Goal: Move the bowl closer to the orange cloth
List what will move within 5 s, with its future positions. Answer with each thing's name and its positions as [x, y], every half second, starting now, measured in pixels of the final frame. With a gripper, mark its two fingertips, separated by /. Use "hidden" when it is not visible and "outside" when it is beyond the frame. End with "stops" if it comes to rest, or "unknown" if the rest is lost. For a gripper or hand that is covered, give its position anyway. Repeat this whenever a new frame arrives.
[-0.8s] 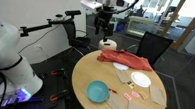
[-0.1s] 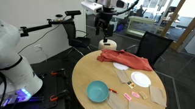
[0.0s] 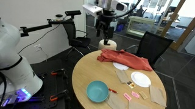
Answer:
teal bowl: [97, 91] [97, 91] [97, 91] [97, 91] [97, 91] [97, 91] [97, 91] [97, 91] [100, 91] [102, 86] [102, 77]
gripper: [106, 44]/[99, 37] [103, 57]/[98, 50] [94, 68]/[92, 61] [92, 75]/[91, 68] [93, 81]/[93, 73] [97, 84]/[96, 76] [99, 85]/[98, 78] [100, 86]/[99, 80] [101, 84]/[101, 82] [101, 80]/[101, 80] [100, 70]/[100, 70]

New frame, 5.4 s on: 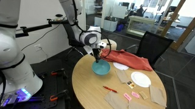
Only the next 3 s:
gripper: [98, 62]/[97, 62] [95, 60]/[95, 60] [94, 62]/[94, 62] [94, 63]/[94, 63] [96, 63]/[92, 62] [99, 59]/[92, 58] [100, 55]/[92, 54]

